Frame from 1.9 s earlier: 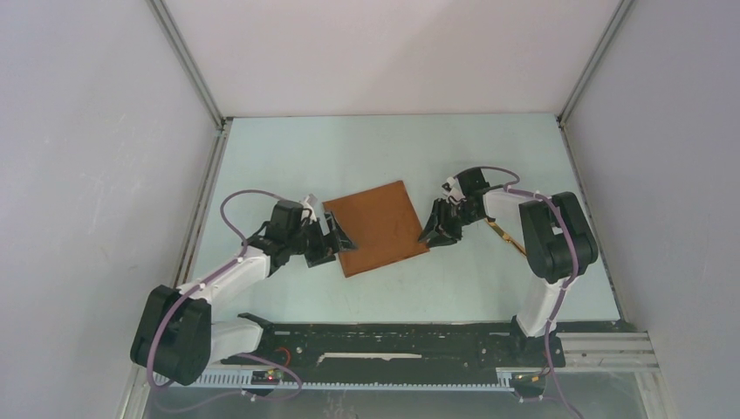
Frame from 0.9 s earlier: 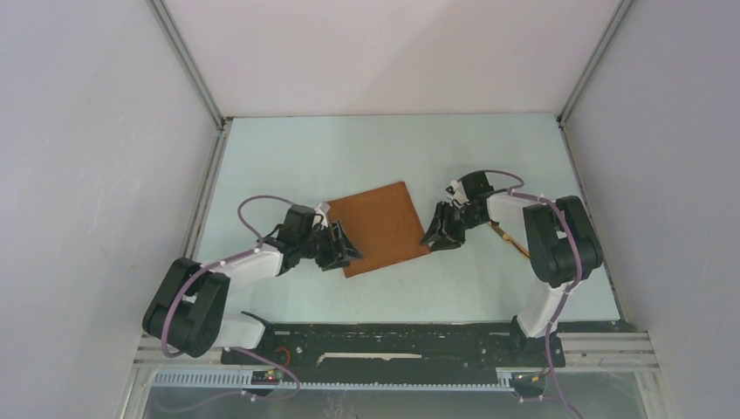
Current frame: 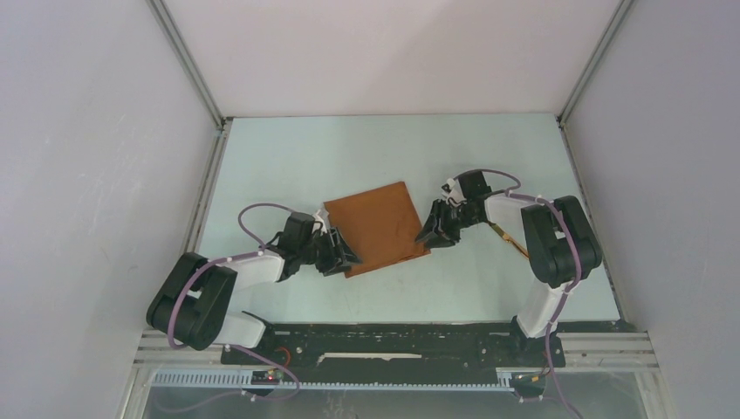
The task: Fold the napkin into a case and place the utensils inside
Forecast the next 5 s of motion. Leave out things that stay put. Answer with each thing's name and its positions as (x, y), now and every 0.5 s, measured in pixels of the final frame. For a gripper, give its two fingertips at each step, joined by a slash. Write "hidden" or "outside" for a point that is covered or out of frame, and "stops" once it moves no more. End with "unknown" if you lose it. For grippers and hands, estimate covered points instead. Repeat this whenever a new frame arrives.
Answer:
robot's left gripper: (351, 268)/(361, 261) (351, 267)/(361, 261) (350, 267)/(362, 260) (347, 260)/(364, 250) (317, 246)/(340, 235) (295, 253)/(321, 240) (293, 255)/(320, 242) (293, 255)/(319, 242) (293, 255)/(320, 242) (301, 252)/(326, 240) (344, 213)/(360, 199)
robot's right gripper: (415, 241)/(423, 246) (419, 245)/(426, 251) (422, 247)/(422, 247) (398, 239)/(398, 239) (366, 226)/(366, 226) (343, 213)/(343, 213) (337, 209)/(337, 209) (334, 206)/(334, 206) (333, 206)/(333, 206) (325, 201)/(333, 206) (378, 160)/(386, 172)

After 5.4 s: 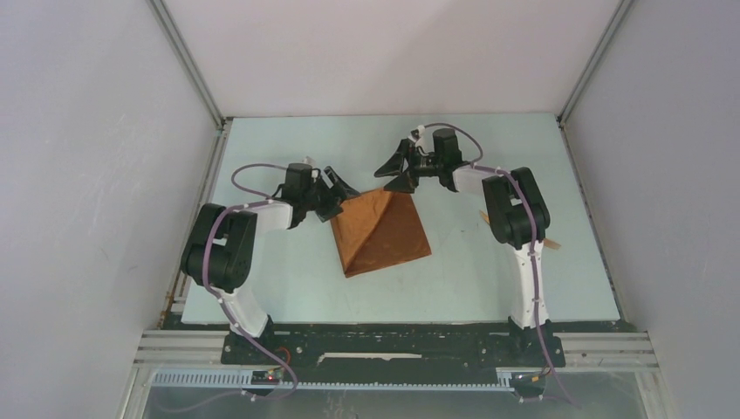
robot's left gripper: (343, 209)/(358, 194) (337, 212)/(352, 196) (337, 212)/(351, 196) (337, 212)/(351, 196) (337, 212)/(350, 196) (336, 212)/(350, 196) (333, 215)/(348, 197) (288, 199)/(307, 179) (274, 232)/(294, 210) (270, 234)/(290, 213) (268, 234)/(289, 213)
robot's right gripper: (377, 174)/(385, 187) (378, 178)/(387, 191) (401, 169)/(414, 182) (335, 233)/(347, 241) (330, 246)/(340, 255) (332, 263)/(342, 270) (356, 274)/(377, 269) (347, 281)/(356, 277) (342, 277)/(350, 272) (343, 273)/(352, 268) (348, 271)/(356, 267)

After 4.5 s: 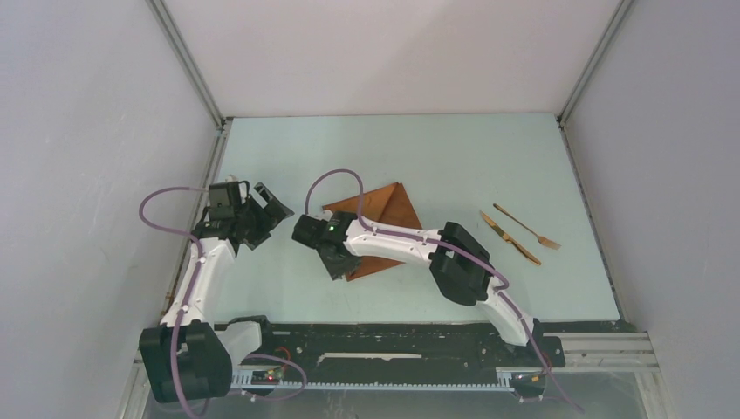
brown cloth napkin: (375, 231) (375, 231) (375, 231) (375, 231) (375, 231) (376, 231) (378, 229) (380, 228) (380, 227) (377, 228) (335, 235)
robot's left gripper: (270, 234)/(290, 213) (268, 234)/(289, 213) (269, 234)/(289, 212) (269, 237)/(289, 215) (268, 236)/(288, 215) (292, 246)/(306, 223) (318, 238)/(326, 216) (326, 226)/(332, 213) (328, 218)/(333, 209) (332, 215)/(333, 213) (298, 208)/(298, 208)
robot's right gripper: (343, 273)/(352, 268) (349, 271)/(356, 267) (346, 269)/(356, 263) (345, 272)/(354, 266) (349, 270)/(354, 267) (353, 267)/(353, 267) (357, 264)/(357, 264) (357, 262)/(357, 262) (359, 260)/(359, 260) (359, 259)/(359, 259) (324, 271)/(324, 271)

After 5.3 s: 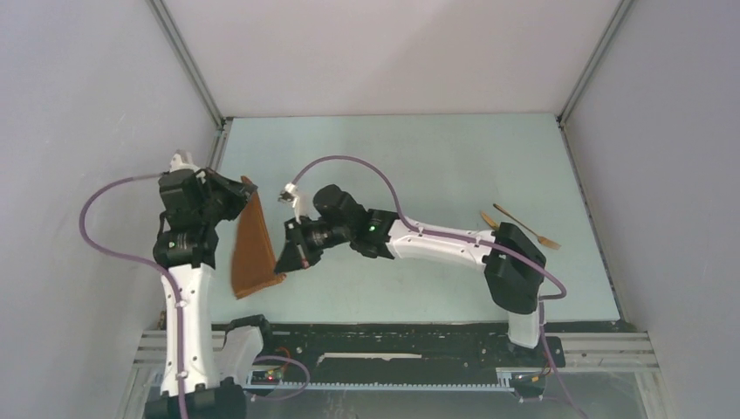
brown cloth napkin: (254, 247) (309, 261) (348, 248) (363, 246) (365, 247) (366, 247) (372, 248) (379, 249) stops
robot's left gripper: (256, 186)/(256, 186) (338, 219)/(338, 219) (388, 212)/(388, 212) (393, 201)/(407, 195) (361, 203)/(381, 197) (319, 255)/(339, 248) (310, 252)/(330, 242) (298, 254)/(318, 241) (246, 238)/(272, 217) (235, 246)/(262, 223) (235, 246)/(262, 223)
robot's right gripper: (275, 273)/(275, 273) (354, 278)/(354, 278) (391, 275)/(391, 275) (409, 278)/(421, 281) (406, 282)/(422, 282) (405, 280)/(412, 280) (420, 276)/(420, 276) (411, 248)/(441, 241) (333, 277)/(355, 270) (337, 287)/(353, 282) (343, 290)/(357, 285)

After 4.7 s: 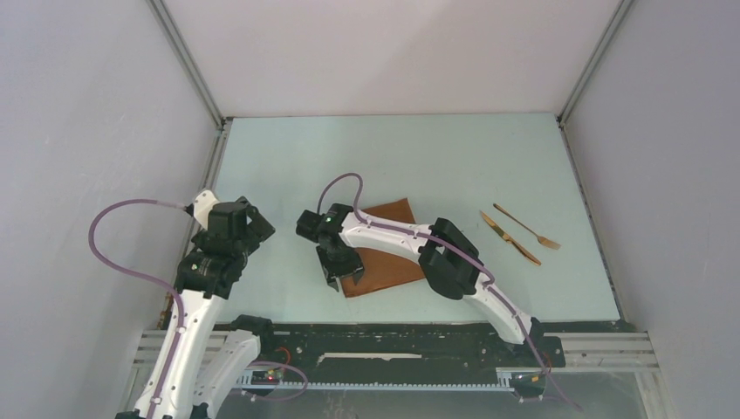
brown cloth napkin: (379, 249) (379, 249) (379, 249) (380, 248) (382, 246) (383, 243) (385, 241) (385, 242) (387, 244) (394, 245) (401, 244)
robot's left gripper: (235, 246)/(262, 223) (235, 247)/(262, 224) (234, 248)/(262, 225) (234, 248)/(261, 225) (265, 248)/(291, 229) (319, 252)/(333, 230) (331, 239)/(342, 221) (334, 236)/(339, 227) (337, 232)/(337, 232) (356, 220)/(356, 220) (375, 213)/(375, 213)
robot's right gripper: (340, 288)/(355, 283) (344, 289)/(357, 285) (342, 291)/(358, 285) (351, 289)/(351, 289) (357, 285)/(357, 285) (358, 280)/(358, 280) (359, 273)/(359, 273) (361, 274)/(361, 274) (365, 281)/(365, 281) (381, 283)/(381, 283) (394, 276)/(394, 276)

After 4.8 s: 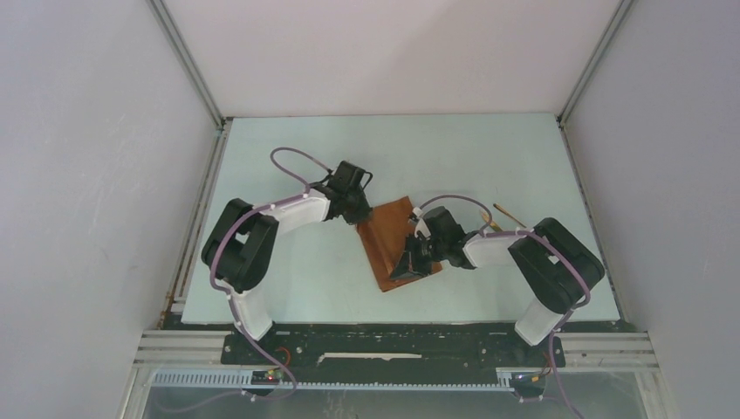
brown cloth napkin: (399, 244) (404, 243) (408, 244) (412, 245) stops
robot's left gripper: (370, 216)/(370, 216) (379, 213)/(379, 213) (386, 212)/(386, 212) (394, 212)/(394, 212) (397, 214)/(397, 214) (399, 215)/(399, 215) (406, 213)/(406, 213) (408, 217)/(408, 217) (409, 218)/(409, 218) (409, 218)/(410, 218) (405, 219)/(416, 217)
robot's right gripper: (390, 278)/(390, 278) (397, 277)/(397, 277) (400, 278)/(400, 278) (401, 279)/(401, 279) (407, 274)/(416, 277) (416, 239)/(423, 243) (416, 235)/(419, 237) (416, 235)/(419, 237) (418, 232)/(425, 235) (411, 236)/(419, 239) (415, 241)/(415, 241)

